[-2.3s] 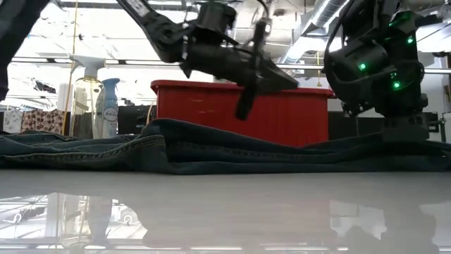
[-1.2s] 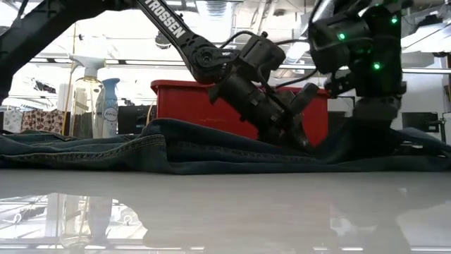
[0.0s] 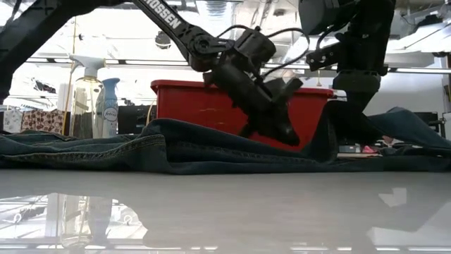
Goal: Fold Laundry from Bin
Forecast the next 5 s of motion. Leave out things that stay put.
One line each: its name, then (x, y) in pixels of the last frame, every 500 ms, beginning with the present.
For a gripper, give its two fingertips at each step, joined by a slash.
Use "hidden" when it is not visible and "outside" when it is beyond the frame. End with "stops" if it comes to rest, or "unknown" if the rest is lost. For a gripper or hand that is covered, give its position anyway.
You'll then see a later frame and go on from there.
robot's left gripper: (299, 142)/(299, 142) (286, 154)/(286, 154) (285, 155)/(285, 155) (287, 154)/(287, 154) (288, 154)/(288, 154) (287, 154)/(287, 154) (281, 158)/(281, 158) (275, 161)/(275, 161) (276, 160)/(276, 160) (277, 158)/(277, 158) (278, 156)/(278, 156)
robot's right gripper: (353, 119)/(353, 118) (384, 116)/(384, 115) (387, 111)/(383, 103) (383, 96)/(362, 89) (357, 117)/(334, 109) (346, 132)/(334, 129) (363, 133)/(362, 133) (374, 129)/(366, 127) (374, 93)/(384, 93) (394, 109)/(414, 100) (389, 128)/(410, 120)

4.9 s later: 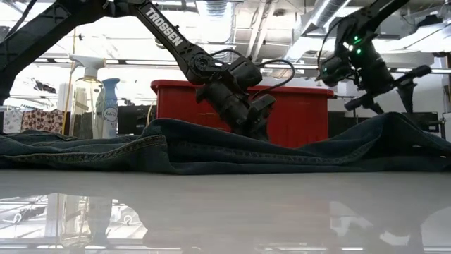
dark blue jeans: (231, 149) (231, 149) (231, 149) (231, 149) (231, 148) (230, 146) (229, 143) (227, 143) stops
robot's left gripper: (277, 157)/(277, 157) (278, 156)/(278, 156) (277, 156)/(277, 156) (277, 156)/(277, 156) (277, 157)/(277, 157) (278, 149)/(278, 149) (224, 109)/(224, 109) (164, 21)/(164, 21) outside outside outside
robot's right gripper: (394, 124)/(415, 115) (384, 140)/(403, 134) (400, 142)/(410, 138) (390, 133)/(390, 133) (356, 100)/(356, 100) (314, 86)/(314, 86) (294, 75)/(294, 75) (276, 70)/(276, 70) (237, 88)/(238, 88) (213, 98)/(221, 100) (261, 61)/(276, 67)

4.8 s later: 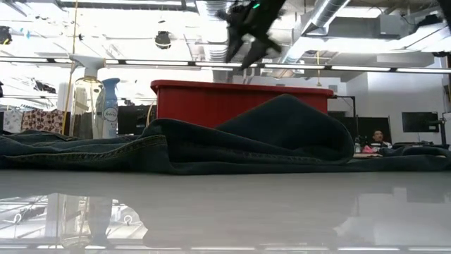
dark blue jeans: (224, 145) (224, 145) (224, 145) (221, 140) (220, 143) (220, 145) (220, 145) (220, 145) (220, 145) (218, 147) (216, 149)
robot's right gripper: (226, 63)/(241, 69) (274, 98)/(291, 104) (275, 108)/(287, 114) (248, 81)/(249, 82) (223, 120)/(226, 123) (236, 85)/(242, 96) (260, 86)/(274, 94) (262, 108)/(281, 118) (257, 126)/(278, 135) (260, 150)/(272, 155) (253, 131)/(254, 131)

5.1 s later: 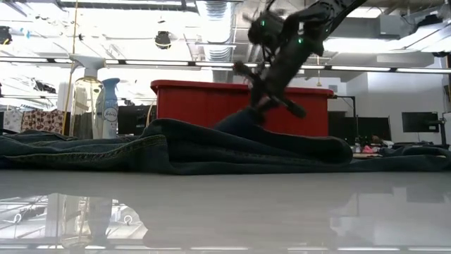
robot's left gripper: outside outside outside outside outside outside outside outside outside outside (189, 69)/(189, 69)
robot's right gripper: (242, 120)/(243, 121) (205, 90)/(206, 92) (156, 91)/(157, 94) (145, 96)/(153, 107) (226, 105)/(232, 110) (269, 135)/(268, 134) (273, 147)/(269, 146) (278, 158)/(274, 157) (276, 147)/(275, 147) (280, 140)/(280, 140) (279, 139)/(277, 140)

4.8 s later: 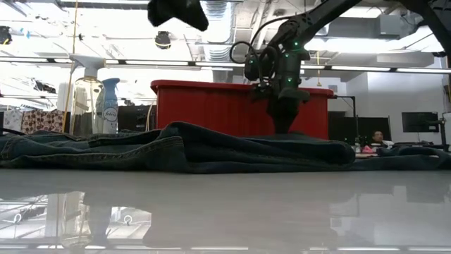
robot's left gripper: (207, 29)/(207, 28) (165, 114)/(165, 114) (148, 142)/(148, 142) (142, 154)/(142, 154) (142, 154)/(142, 154) (142, 154)/(142, 154) (142, 154)/(142, 154) (140, 155)/(140, 155) (136, 158)/(136, 158) stops
robot's right gripper: (279, 140)/(278, 140) (280, 140)/(278, 141) (267, 137)/(261, 137) (257, 134)/(252, 134) (265, 146)/(258, 145) (270, 156)/(263, 155) (262, 146)/(261, 146) (279, 146)/(278, 146) (283, 135)/(282, 135) (293, 122)/(292, 122) (303, 143)/(303, 143)

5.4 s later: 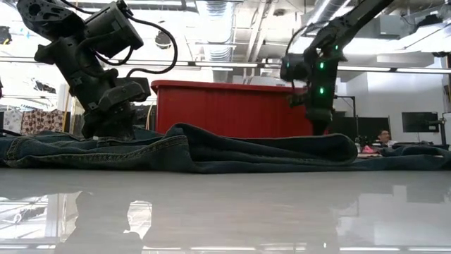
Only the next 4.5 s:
robot's left gripper: (138, 156)/(138, 156) (222, 47)/(222, 47) (272, 74)/(272, 74) (314, 106)/(314, 106) (342, 124)/(342, 124) (317, 156)/(317, 156) (310, 161)/(310, 161) (309, 161)/(309, 161) (309, 163)/(309, 163) (316, 174)/(316, 174)
robot's right gripper: (315, 141)/(315, 141) (334, 116)/(334, 117) (345, 143)/(345, 144) (344, 142)/(344, 142) (319, 122)/(319, 122) (311, 138)/(307, 137) (304, 142)/(300, 143) (307, 151)/(305, 151) (301, 140)/(301, 140) (299, 137)/(299, 136)

